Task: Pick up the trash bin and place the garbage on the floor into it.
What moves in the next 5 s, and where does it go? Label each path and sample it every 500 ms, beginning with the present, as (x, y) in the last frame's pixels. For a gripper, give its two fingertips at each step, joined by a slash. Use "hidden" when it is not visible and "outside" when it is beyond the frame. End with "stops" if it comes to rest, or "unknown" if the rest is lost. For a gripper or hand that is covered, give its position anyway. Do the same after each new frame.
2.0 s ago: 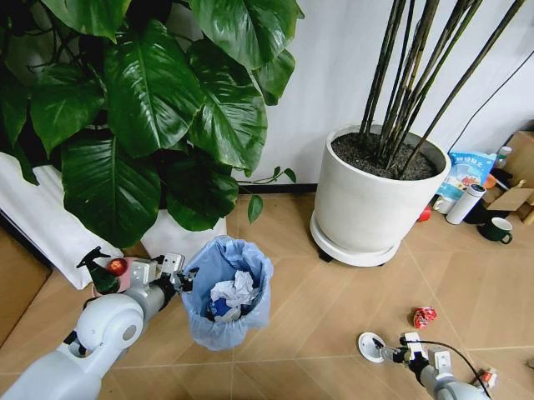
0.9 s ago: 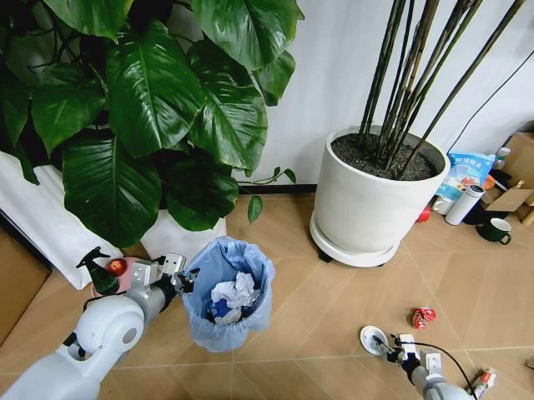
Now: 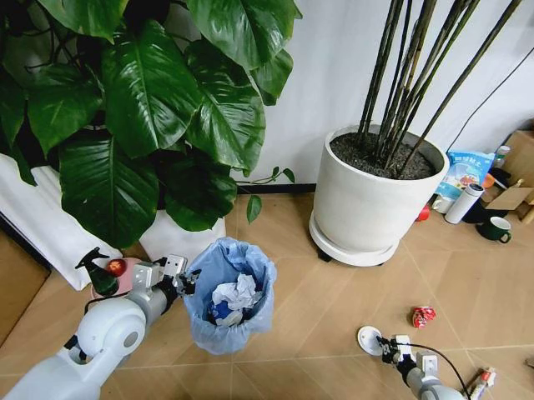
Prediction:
trash bin with blue liner: (229, 295) (231, 298) (231, 300) (231, 302) (232, 302) (233, 302) (233, 302) (233, 302) (235, 302) stops
white round lid: (370, 340) (361, 293) (319, 239) (256, 245) (233, 271) (231, 281) (230, 287) stops
robot's right gripper: (378, 340)/(378, 340) (368, 286)/(368, 286) (333, 221)/(332, 221) (261, 232)/(261, 232) (239, 260)/(238, 260) (245, 258)/(232, 273) (270, 233)/(245, 253) (339, 228)/(312, 241) (424, 274)/(393, 274) (446, 317)/(415, 307) (447, 325)/(417, 313)

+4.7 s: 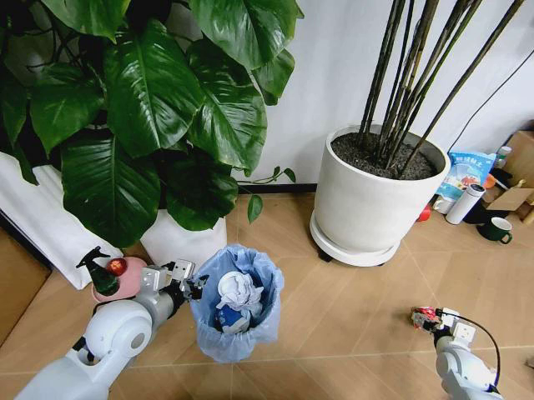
crushed red can: (424, 316) (422, 316) (420, 316) (416, 315) (418, 312) (419, 279) (359, 274) (298, 270) (249, 269) (241, 290) (231, 318)
robot's right gripper: (449, 321)/(418, 310) (440, 325)/(412, 312) (431, 322)/(407, 309) (421, 320)/(411, 314) (420, 318)/(417, 316) (419, 284)/(417, 283) (364, 244)/(361, 244) (294, 245)/(291, 247) (249, 277)/(247, 280) (254, 280)/(244, 290) (276, 256)/(252, 275)

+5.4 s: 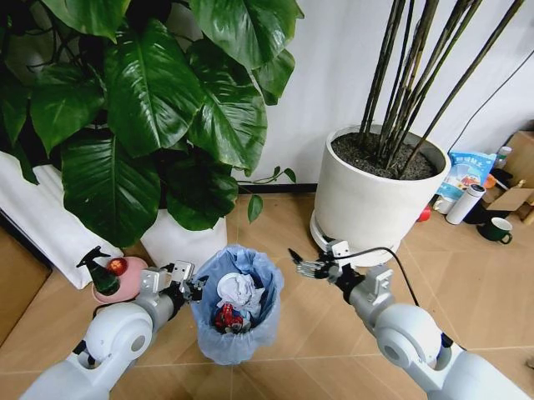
long white wrapper: hidden hidden hidden hidden hidden (428, 370) (399, 361) (374, 354) (348, 344) (328, 334) (310, 324)
crumpled brown paper: (531, 363) (531, 362) (531, 362) (530, 361) (525, 364) (512, 365) (485, 358) (465, 352) hidden (409, 333) (387, 326)
robot's right gripper: (319, 237)/(291, 250) (370, 245)/(338, 251) (383, 255)/(350, 259) (380, 257)/(348, 262) (379, 260)/(348, 265) (379, 262)/(347, 267) (379, 264)/(347, 269) (378, 265)/(346, 270) (377, 267)/(345, 272) (376, 268)/(345, 273) (377, 271)/(348, 279)

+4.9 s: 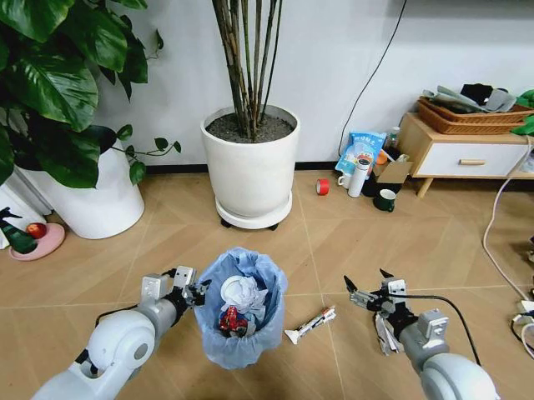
trash bin with blue liner: (240, 308) (237, 302) (235, 297) (229, 292) (228, 293) (230, 295) (230, 295) (231, 294) (235, 285) (255, 276) (259, 272)
white round lid: (235, 291) (233, 286) (231, 282) (224, 280) (223, 280) (225, 282) (225, 281) (226, 281) (230, 273) (250, 265) (254, 262)
crushed red can: (233, 322) (231, 317) (230, 312) (223, 308) (222, 308) (224, 309) (224, 309) (225, 308) (228, 300) (249, 291) (253, 286)
long white wrapper: (310, 324) (310, 324) (310, 324) (310, 324) (310, 324) (307, 321) (304, 315) (314, 301) (310, 211) (274, 165) (257, 202)
robot's left gripper: (209, 283)/(209, 283) (207, 279)/(207, 279) (203, 275)/(204, 275) (198, 272)/(198, 272) (197, 273)/(197, 273) (199, 274)/(199, 274) (199, 274)/(199, 274) (200, 274)/(201, 274) (204, 266)/(205, 266) (227, 256)/(227, 256) (234, 245)/(234, 245)
robot's right gripper: (377, 271)/(347, 277) (368, 275)/(348, 293) (340, 293)/(331, 317) (323, 296)/(320, 321) (314, 304)/(312, 329) (307, 310)/(305, 329) (303, 316)/(303, 321) (311, 302)/(311, 303) (313, 217)/(313, 217) (271, 163)/(271, 163) (247, 215)/(247, 215)

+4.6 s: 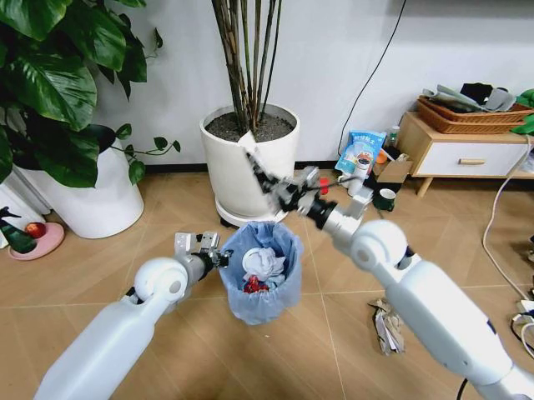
trash bin with blue liner: (261, 272) (258, 272) (256, 272) (252, 274) (246, 282) (249, 283) (247, 285) (248, 286) stops
white round lid: (256, 262) (253, 262) (250, 262) (246, 263) (239, 269) (242, 271) (241, 272) (241, 272) (241, 274) stops
crushed red can: (255, 287) (252, 286) (249, 286) (245, 288) (238, 296) (240, 298) (239, 300) (239, 301) (238, 303) stops
long white wrapper: (260, 173) (256, 209) (251, 246) (246, 277) (239, 285) (242, 287) (241, 288) (241, 288) stops
crumpled brown paper: (387, 326) (387, 326) (387, 326) (387, 326) (387, 326) (387, 326) (387, 326) (390, 326) (394, 318) (379, 250) (334, 199)
robot's left gripper: (230, 254)/(231, 254) (234, 244)/(234, 244) (234, 246)/(234, 246) (224, 252)/(224, 252) (216, 260)/(216, 260) (219, 261)/(219, 261) (218, 263)/(218, 263) stops
robot's right gripper: (262, 170)/(262, 171) (249, 216)/(247, 218) (259, 211)/(246, 224) (329, 209)/(303, 218) (382, 266)/(354, 266) (410, 322)/(380, 314) (404, 327)/(378, 318) (392, 323)/(382, 319) (389, 311)/(389, 311) (399, 245)/(399, 245) (328, 195)/(328, 195)

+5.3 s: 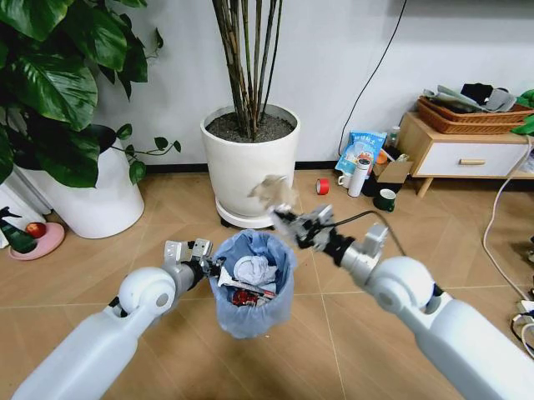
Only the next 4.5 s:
trash bin with blue liner: (253, 283) (254, 270) (253, 269) (253, 270) (252, 272) (245, 281) (239, 288) (240, 292) stops
white round lid: (248, 270) (249, 260) hidden hidden (244, 264) (239, 270) (233, 277) (235, 281) stops
crushed red can: (244, 297) (248, 284) (246, 283) (247, 284) (245, 286) (238, 294) (232, 303) (234, 307) stops
long white wrapper: (245, 285) (248, 273) (247, 272) (247, 272) (245, 275) (238, 283) (231, 291) (233, 294) stops
crumpled brown paper: (278, 205) (253, 233) (255, 248) (255, 257) (255, 263) (251, 271) (246, 278) (248, 281) stops
robot's left gripper: (224, 260)/(224, 260) (226, 248)/(227, 248) (225, 247)/(225, 247) (227, 248)/(227, 248) (225, 249)/(226, 249) (215, 259)/(215, 259) (211, 267)/(211, 267) (211, 271)/(212, 271) stops
robot's right gripper: (275, 214)/(275, 214) (250, 241)/(249, 242) (254, 236)/(241, 250) (264, 236)/(243, 259) (276, 225)/(253, 246) (332, 196)/(303, 205) (381, 220)/(348, 224) (379, 237)/(344, 241) (377, 240)/(342, 245) (375, 243)/(340, 248)

